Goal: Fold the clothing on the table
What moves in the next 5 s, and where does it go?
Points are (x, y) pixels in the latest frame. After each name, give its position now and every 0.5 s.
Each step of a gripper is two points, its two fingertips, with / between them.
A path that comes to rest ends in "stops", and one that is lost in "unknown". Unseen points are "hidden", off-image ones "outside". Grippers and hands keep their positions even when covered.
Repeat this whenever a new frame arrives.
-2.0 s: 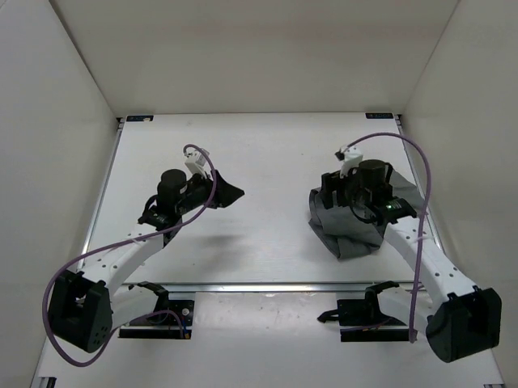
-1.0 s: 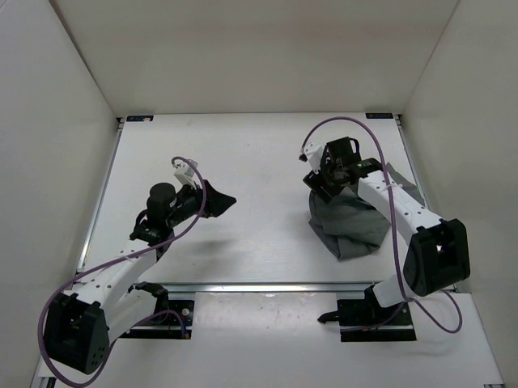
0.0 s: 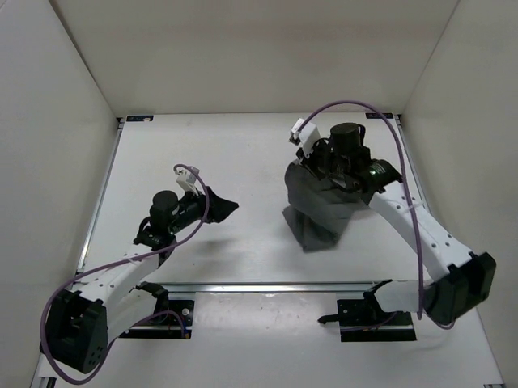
gray pleated skirt: (322, 203) (278, 165) (310, 191) (315, 193) (314, 193) (315, 193) (315, 193) (292, 175) (272, 197) (270, 220) (270, 220)
robot's left gripper: (226, 202)/(238, 204) (227, 195)/(241, 200) (228, 189)/(242, 190) (273, 172)/(286, 174) (293, 178)/(306, 180) (301, 174)/(310, 176) (308, 175)/(309, 176) (263, 140)/(265, 140) (237, 170)/(239, 170) (239, 194)/(245, 194) (236, 206)/(249, 206)
robot's right gripper: (301, 161)/(301, 161) (325, 133)/(325, 133) (351, 188)/(351, 188) (360, 199)/(360, 199) (356, 204)/(356, 204) (353, 205)/(353, 205) (352, 205)/(352, 205) (358, 189)/(358, 189) (342, 196)/(342, 196) (333, 218)/(333, 218) (332, 217)/(332, 217)

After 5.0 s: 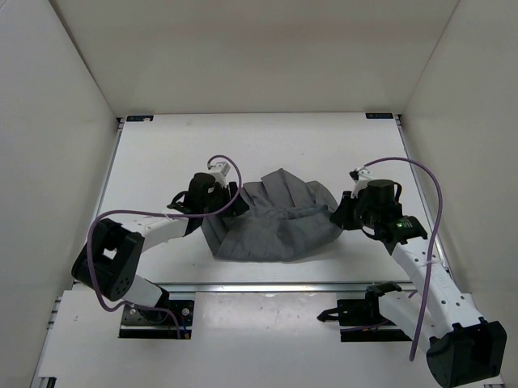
gray pleated skirt: (270, 220) (270, 220) (270, 217) (270, 207) (276, 197) (273, 214) (268, 239) (265, 252) stops
robot's left gripper: (237, 206)/(249, 206) (233, 204)/(246, 203) (241, 207)/(249, 206) (243, 194)/(244, 194) (199, 152)/(200, 153) (203, 170)/(205, 170) (209, 207)/(211, 207) stops
robot's right gripper: (332, 217)/(332, 217) (331, 218)/(331, 218) (331, 218)/(331, 218) (332, 216)/(332, 216) (349, 176)/(349, 176) (332, 193)/(332, 193) (320, 221)/(323, 223) (315, 205)/(322, 208) (308, 186)/(315, 188) (293, 185)/(303, 186) (288, 191)/(299, 188)

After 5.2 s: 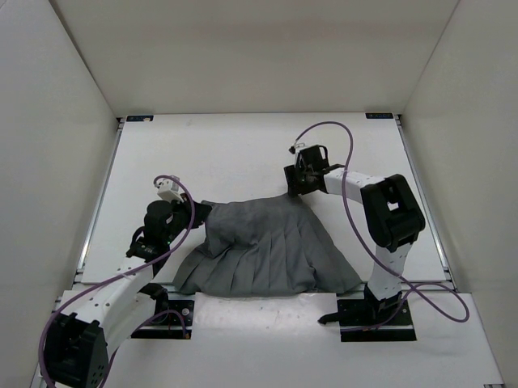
gray pleated skirt: (265, 251) (265, 251) (263, 238) (266, 178) (266, 157) (265, 213) (269, 166) (269, 163) (269, 180) (269, 199) (270, 199)
robot's left gripper: (208, 207)/(210, 206) (207, 205)/(209, 205) (206, 205)/(207, 204) (201, 123)/(203, 122) (211, 153)/(212, 153) (197, 170)/(199, 170) (210, 111)/(212, 111) (214, 159)/(216, 159) (204, 213)/(205, 213) (206, 187)/(208, 187) (213, 178)/(215, 177)
robot's right gripper: (290, 192)/(300, 189) (290, 191)/(291, 191) (297, 198)/(297, 198) (329, 115)/(329, 115) (328, 146)/(328, 146) (334, 168)/(334, 168) (327, 112)/(327, 112) (329, 160)/(329, 160) (326, 213)/(326, 213) (325, 181)/(325, 181) (314, 169)/(314, 169)

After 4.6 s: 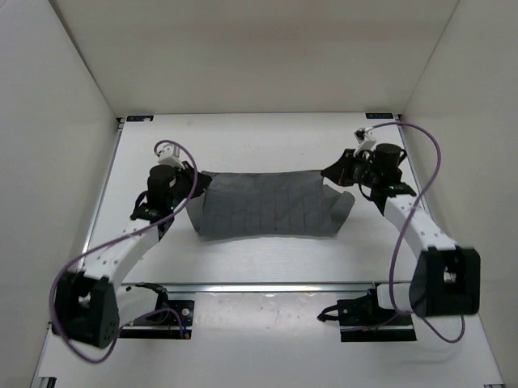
gray pleated skirt: (270, 204) (271, 197) (272, 191) (273, 185) (273, 185) (278, 187) (290, 191) (270, 197) (262, 204) (258, 207) (256, 207)
robot's left gripper: (207, 177)/(209, 177) (213, 168)/(217, 167) (197, 165)/(208, 159) (191, 188)/(203, 182) (202, 186)/(202, 186) (204, 187)/(205, 186) (225, 200)/(225, 200) (223, 209)/(223, 209) (222, 210)/(222, 210) (220, 210)/(221, 210) (217, 210)/(218, 210)
robot's right gripper: (323, 171)/(323, 171) (315, 162)/(315, 162) (325, 159)/(334, 160) (344, 181)/(353, 185) (346, 184)/(355, 188) (344, 187)/(346, 188) (361, 179)/(361, 179) (283, 178)/(283, 178) (239, 203)/(239, 203) (223, 213)/(223, 213) (225, 215)/(225, 215)

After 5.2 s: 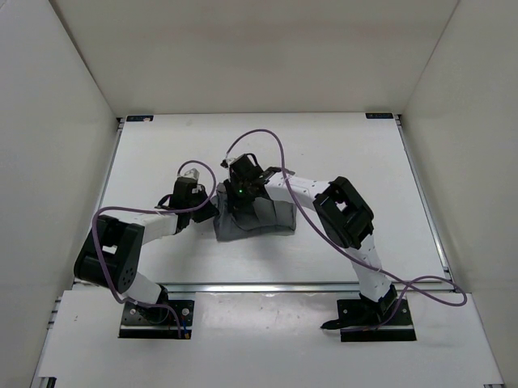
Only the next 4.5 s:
robot's left gripper: (218, 211)/(218, 211) (219, 214)/(220, 213) (211, 203)/(219, 200) (212, 226)/(220, 223) (224, 226)/(224, 226) (224, 226)/(224, 226) (224, 226)/(224, 226) (215, 223)/(220, 221) (197, 208)/(204, 205) (210, 220)/(221, 217)
robot's right gripper: (230, 209)/(230, 209) (222, 216)/(225, 214) (234, 200)/(243, 193) (251, 226)/(258, 218) (252, 227)/(253, 226) (244, 215)/(244, 215) (228, 224)/(228, 224) (231, 233)/(231, 233) (236, 221)/(243, 214) (289, 203)/(301, 198)

